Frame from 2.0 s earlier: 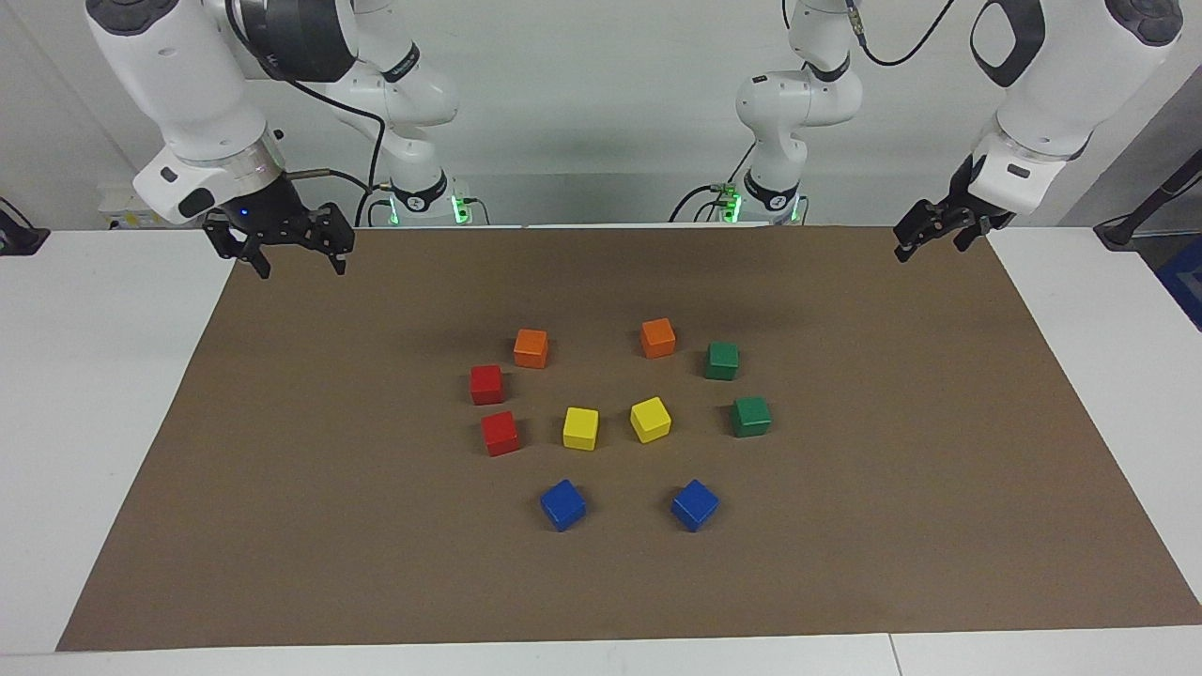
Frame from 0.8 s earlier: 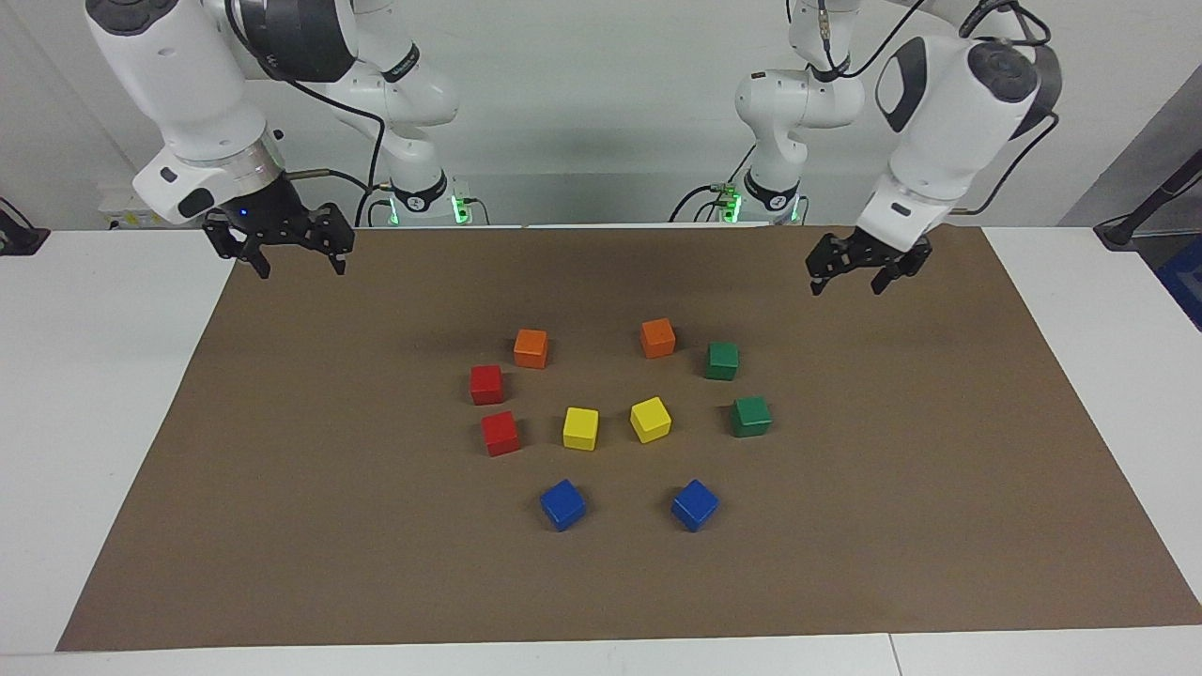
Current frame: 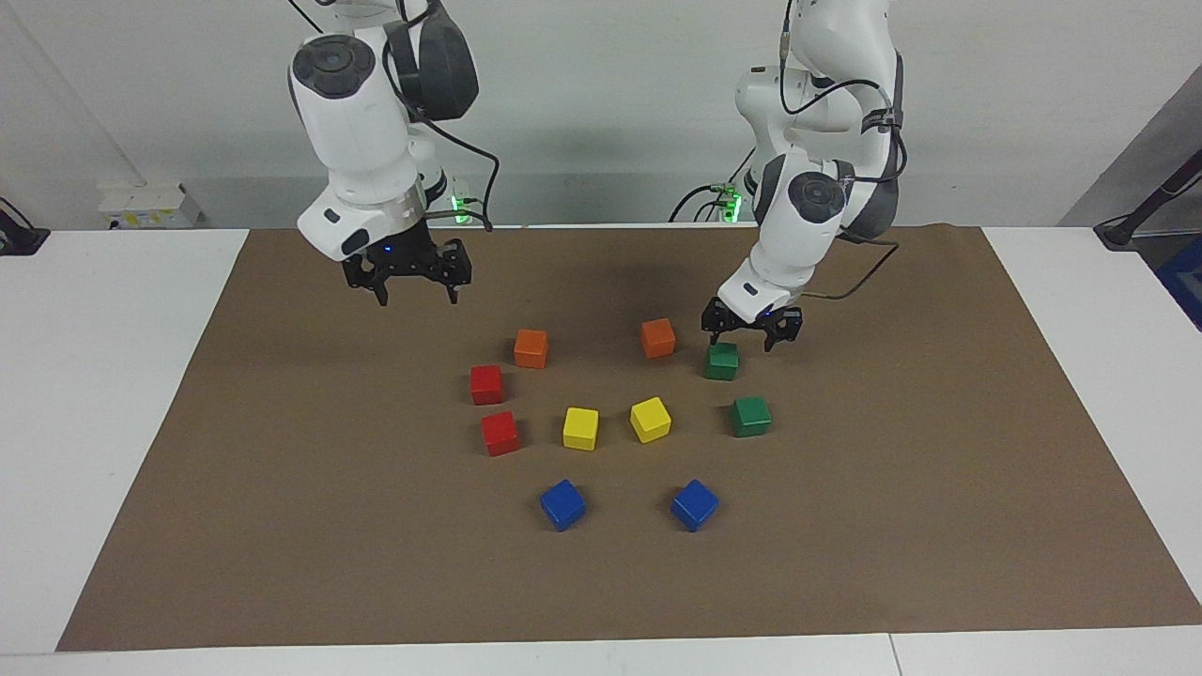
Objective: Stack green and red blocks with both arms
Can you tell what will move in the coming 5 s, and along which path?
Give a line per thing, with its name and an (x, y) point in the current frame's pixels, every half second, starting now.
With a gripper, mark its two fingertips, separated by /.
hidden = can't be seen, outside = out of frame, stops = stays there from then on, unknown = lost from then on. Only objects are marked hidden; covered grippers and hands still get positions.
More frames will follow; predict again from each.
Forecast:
red block: (486, 385) (486, 385) (486, 385) (486, 385) (486, 385) (451, 392) (365, 410) (336, 430) stops
green block: (721, 361) (721, 361) (721, 361) (721, 361) (724, 360) (771, 349) (880, 324) (918, 329) (914, 339) (909, 353) (907, 355)
robot's left gripper: (716, 342)/(766, 347) (708, 348)/(756, 354) (691, 357)/(739, 364) (691, 357)/(738, 366) (701, 361)/(728, 367) (746, 347)/(775, 351) (866, 314)/(896, 314) (900, 331)/(927, 331) (898, 348)/(925, 347) (894, 356)/(919, 355) (890, 357)/(930, 354)
robot's right gripper: (385, 299)/(449, 298) (432, 345)/(490, 342) (446, 365)/(500, 362) (450, 376)/(503, 372) (455, 387)/(506, 383) (464, 392)/(493, 390) (339, 415)/(371, 412) (321, 433)/(353, 430) (318, 436)/(362, 431) (325, 418)/(384, 411) (440, 404)/(500, 401)

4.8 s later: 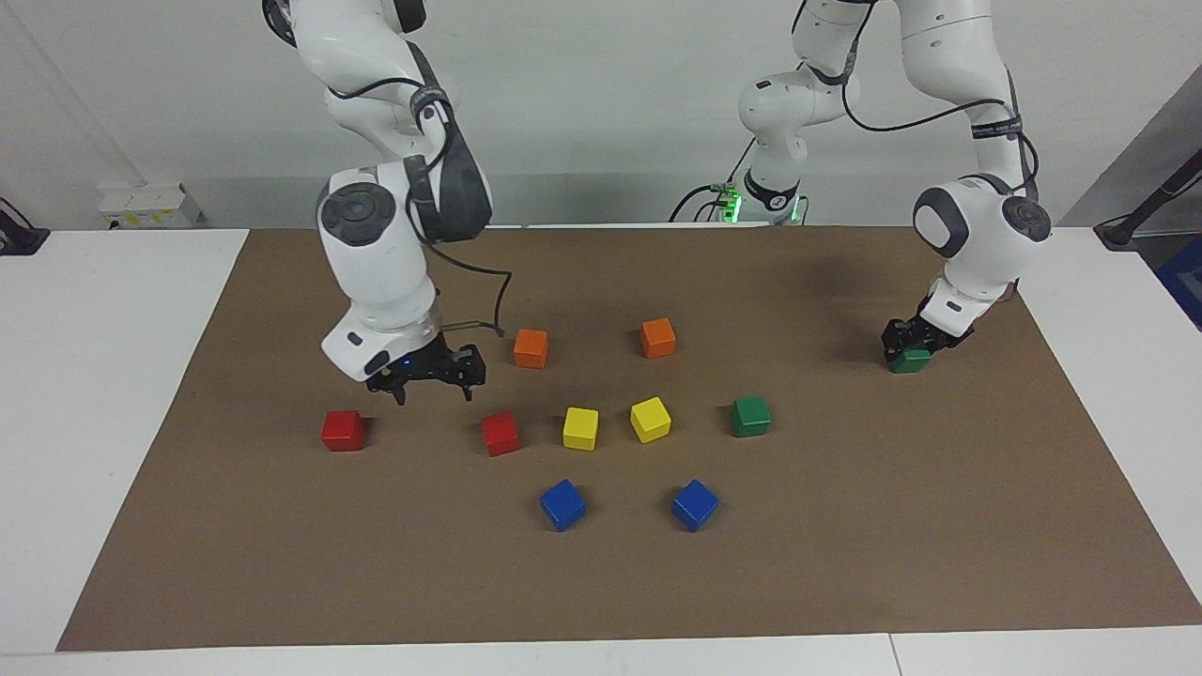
red block: (500, 434) (500, 434) (500, 434) (499, 434) (376, 417) (320, 418) stops
green block: (751, 417) (751, 417) (751, 417) (751, 417) (751, 417) (751, 417) (760, 415) (848, 378) (954, 335) (934, 343) (925, 342)
robot's left gripper: (892, 358)/(923, 356) (905, 352)/(952, 350) (848, 361)/(902, 357) (763, 399)/(811, 387) (744, 427)/(791, 415) (731, 427)/(777, 417) (744, 423)/(771, 417) (860, 364)/(890, 358) (931, 344)/(960, 342) (909, 349)/(937, 348) (908, 348)/(935, 347)
robot's right gripper: (402, 399)/(463, 396) (463, 422)/(520, 420) (468, 434)/(523, 433) (480, 436)/(511, 434) (349, 411)/(385, 407) (301, 420)/(337, 416) (313, 426)/(347, 422) stops

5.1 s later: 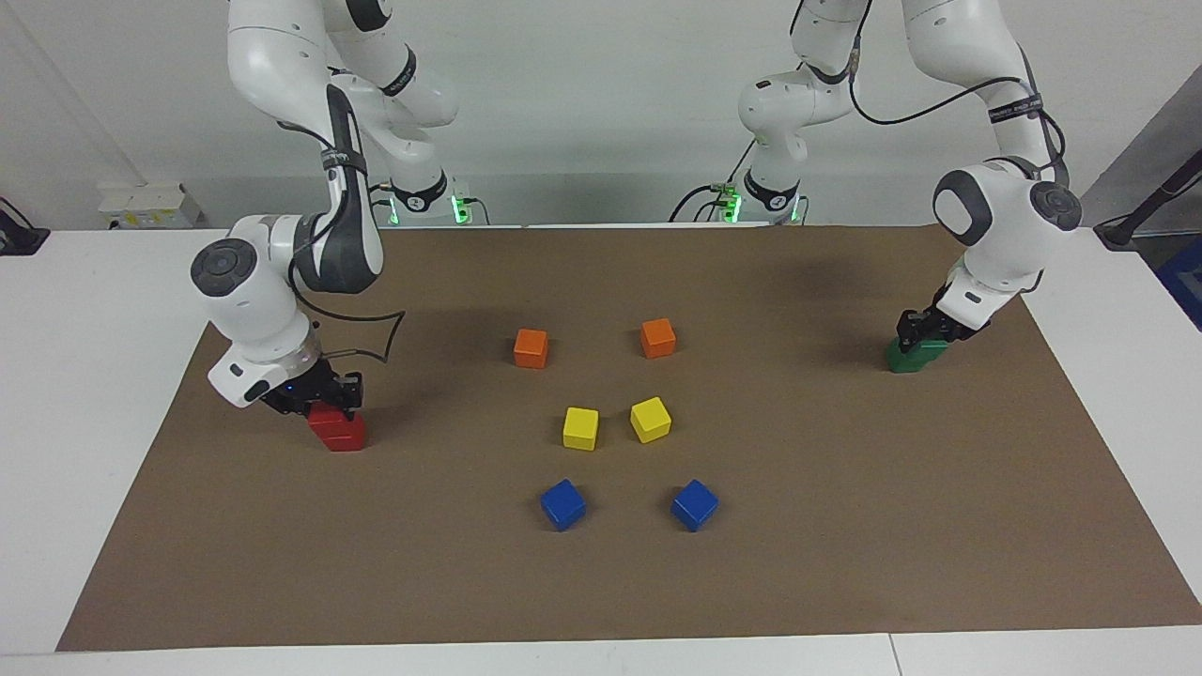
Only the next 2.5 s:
robot's left gripper: (907, 348)/(934, 347) (906, 346)/(936, 346) (909, 341)/(957, 340) (965, 290)/(1022, 288) (940, 238)/(998, 233) (927, 215)/(985, 210)
robot's right gripper: (314, 419)/(348, 416) (297, 416)/(356, 410) (272, 363)/(340, 356) (258, 267)/(329, 261) stops

